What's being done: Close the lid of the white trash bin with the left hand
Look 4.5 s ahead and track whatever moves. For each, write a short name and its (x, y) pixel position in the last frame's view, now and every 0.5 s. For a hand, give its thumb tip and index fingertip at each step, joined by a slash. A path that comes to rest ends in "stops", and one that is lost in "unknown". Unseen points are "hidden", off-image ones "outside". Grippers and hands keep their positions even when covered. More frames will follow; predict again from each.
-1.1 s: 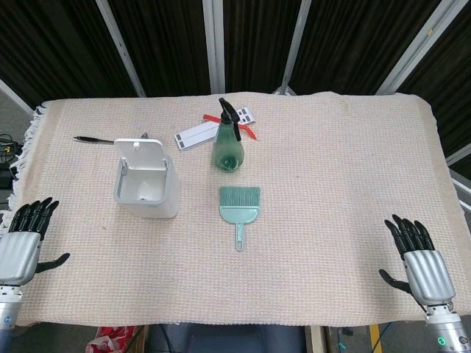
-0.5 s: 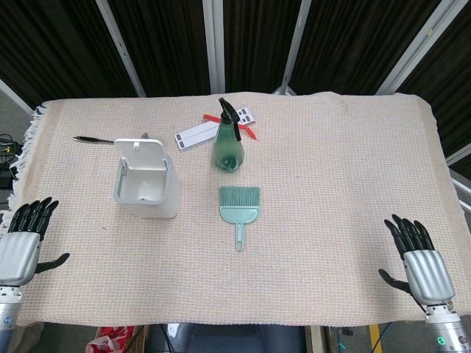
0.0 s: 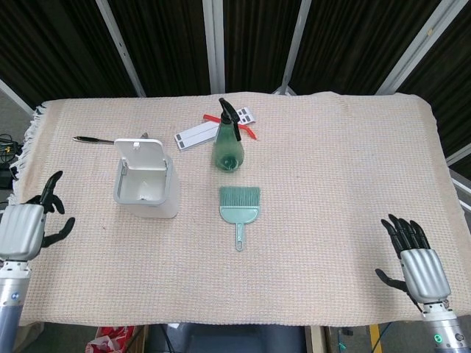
white trash bin lid: (141, 154) (141, 154) (141, 154) (141, 154) (142, 157) (141, 163) (141, 175) (142, 178) stops
left robot hand: (74, 218)/(61, 172) (88, 176)/(90, 138) (119, 160)/(129, 131) (133, 156)/(142, 133) (130, 160)/(139, 143) (123, 175)/(133, 159) (114, 194)/(125, 179) (116, 202)/(128, 186) (120, 202)/(132, 186) (120, 197)/(134, 181)
right robot hand: (376, 270)/(382, 220) (377, 270)/(383, 220) (379, 269)/(387, 219) (382, 268)/(391, 218) stops

